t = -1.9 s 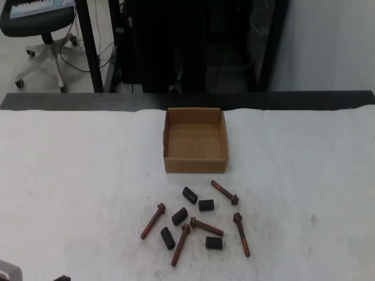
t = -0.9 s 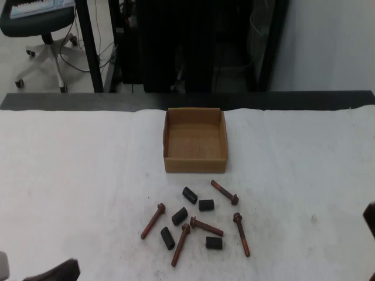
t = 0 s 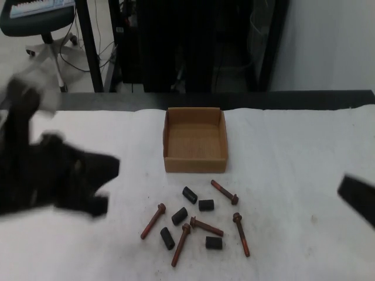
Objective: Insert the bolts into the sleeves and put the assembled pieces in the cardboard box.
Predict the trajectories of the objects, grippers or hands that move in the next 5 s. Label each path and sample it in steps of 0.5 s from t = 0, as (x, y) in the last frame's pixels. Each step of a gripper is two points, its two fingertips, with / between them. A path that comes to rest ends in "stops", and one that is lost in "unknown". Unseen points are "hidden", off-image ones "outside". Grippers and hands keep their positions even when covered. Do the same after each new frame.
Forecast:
rusty bolt: (154, 221) (154, 221) (154, 221) (154, 221) (154, 221) (154, 221) (154, 221) (154, 221) (153, 220) (153, 220) (161, 177)
black sleeve: (179, 216) (179, 216) (179, 216) (179, 216) (179, 216) (179, 216) (179, 216) (179, 216) (179, 216) (179, 216) (189, 214)
left gripper: (115, 164)/(118, 168) (122, 170)/(126, 174) (132, 194)/(138, 199) (139, 220)/(154, 225) (144, 218)/(157, 223) (147, 218)/(160, 224) (144, 223)/(155, 229) (147, 222)/(158, 228) (150, 219)/(158, 225) (151, 219)/(157, 224) (158, 172)/(165, 175)
right gripper: (345, 180)/(340, 188) (272, 152)/(270, 159) (267, 159)/(264, 165) (273, 165)/(271, 171) (274, 168)/(272, 174) (276, 172)/(274, 178) (276, 173)/(275, 179) (277, 173)/(275, 179) (278, 173)/(276, 179) (278, 173)/(276, 179) (288, 167)/(287, 173)

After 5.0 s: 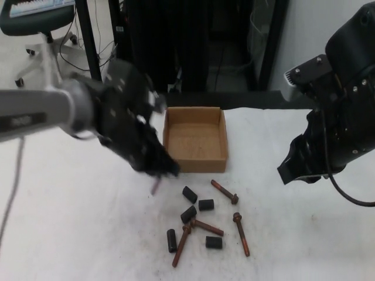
rusty bolt: (161, 177) (110, 129) (70, 117) (56, 132) (57, 142) (57, 147) (57, 150) stops
left gripper: (158, 172)/(165, 175) (113, 119)/(117, 124) (75, 102)/(79, 107) (62, 116)/(66, 121) (62, 127)/(67, 132) (63, 132)/(68, 137) (63, 136)/(68, 140) stops
right gripper: (288, 167)/(287, 173) (220, 145)/(218, 151) (175, 221)/(180, 225) (176, 227)/(183, 231) (166, 242)/(175, 246) (167, 245)/(175, 248) (167, 247)/(175, 249) (166, 246)/(176, 248) stops

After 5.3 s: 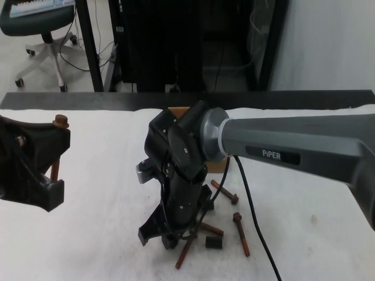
rusty bolt: (57, 150) (42, 81) (74, 54) (124, 48) (157, 86) (157, 88) (158, 91) (158, 93) (159, 93) (161, 97) (162, 100)
black sleeve: (169, 238) (162, 160) (168, 147) (179, 166) (168, 157) (165, 156) (164, 153) (169, 149) (168, 150) (163, 154) (165, 156)
left gripper: (63, 136)/(68, 140) (46, 67)/(51, 72) (76, 38)/(80, 43) (124, 30)/(128, 35) (159, 72)/(163, 77) (160, 74)/(163, 79) (160, 76)/(164, 81) (161, 78)/(164, 83) (161, 78)/(165, 83) (163, 81)/(167, 85) (164, 83)/(167, 88)
right gripper: (166, 244)/(174, 245) (159, 163)/(166, 165) (164, 147)/(169, 152) (175, 162)/(176, 169) (163, 153)/(165, 162) (161, 152)/(162, 160) (160, 150)/(161, 158) (165, 146)/(166, 153) (163, 147)/(165, 154) (159, 150)/(160, 158) (161, 152)/(162, 160)

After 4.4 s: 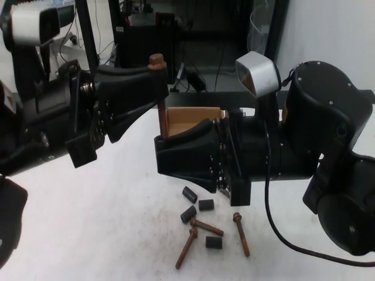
rusty bolt: (161, 97) (161, 99) (162, 102) (164, 109) (166, 124) (165, 142) (172, 148) (204, 114) (196, 122) (198, 137) (196, 140)
black sleeve: (163, 153) (165, 155) (167, 157) (167, 154) (166, 143) (165, 136) (171, 139) (203, 107) (194, 117) (196, 133) (195, 137)
left gripper: (163, 80)/(166, 85) (164, 83)/(167, 88) (164, 86)/(168, 90) (165, 93)/(169, 98) (167, 108)/(170, 113) (153, 109)/(156, 122) (127, 53)/(132, 62) (120, 85)/(123, 90) (119, 169)/(122, 173) (116, 168)/(119, 171) (116, 168)/(119, 172)
right gripper: (159, 150)/(160, 158) (160, 152)/(162, 160) (162, 153)/(163, 162) (163, 150)/(164, 159) (162, 140)/(162, 148) (162, 132)/(162, 140) (168, 135)/(168, 143) (200, 104)/(199, 110) (197, 115)/(191, 119) (200, 131)/(192, 135) (203, 115)/(193, 119)

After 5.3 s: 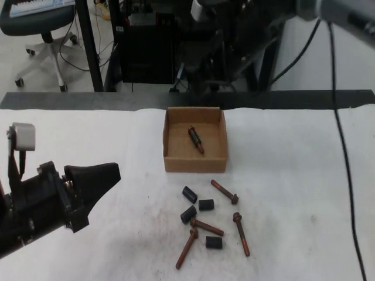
rusty bolt: (207, 227) (207, 227) (207, 227) (207, 227) (207, 227) (206, 227) (203, 227) (206, 221) (246, 154) (287, 88) (301, 76)
black sleeve: (189, 214) (189, 214) (189, 214) (189, 214) (189, 214) (187, 214) (185, 212) (180, 204) stops
left gripper: (117, 169)/(120, 173) (119, 174)/(122, 178) (121, 177)/(124, 181) (121, 177)/(124, 181) (121, 178)/(124, 182) (121, 178)/(124, 182) (121, 178)/(124, 182) (121, 176)/(124, 180) (133, 172)/(140, 177) (145, 169)/(156, 174) (153, 178)/(165, 184)
right gripper: (206, 85)/(195, 90) (196, 165)/(190, 172) (199, 218)/(196, 230) (211, 221)/(207, 232) (208, 223)/(204, 235) (206, 224)/(201, 234) (202, 223)/(199, 230) (204, 217)/(202, 224) (241, 149)/(239, 156) (278, 80)/(277, 87) (291, 66)/(291, 74)

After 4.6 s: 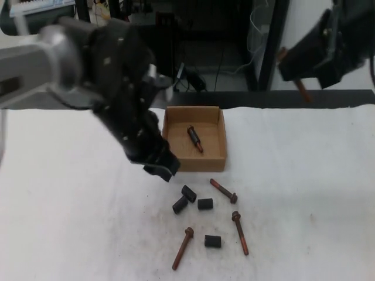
rusty bolt: (295, 75) (303, 76) (311, 78) (319, 79) (319, 79) (319, 79) (319, 79) (319, 79) (319, 79) (319, 79) (303, 53)
black sleeve: (180, 204) (180, 204) (180, 204) (180, 204) (180, 204) (180, 204) (180, 204) (180, 204) (180, 204) (180, 205) (173, 177)
left gripper: (148, 169)/(159, 174) (155, 180)/(167, 186) (162, 191)/(176, 198) (169, 203)/(184, 211) (171, 200)/(185, 209) (171, 200)/(185, 209) (171, 207)/(182, 217) (172, 206)/(182, 216) (174, 202)/(184, 211) (173, 205)/(182, 215) (167, 175)/(176, 184)
right gripper: (285, 66)/(285, 73) (293, 67)/(292, 74) (300, 67)/(300, 74) (307, 67)/(307, 75) (307, 67)/(307, 75) (307, 67)/(307, 75) (307, 67)/(307, 75) (307, 67)/(307, 75) (307, 67)/(307, 75) (307, 67)/(307, 75) outside

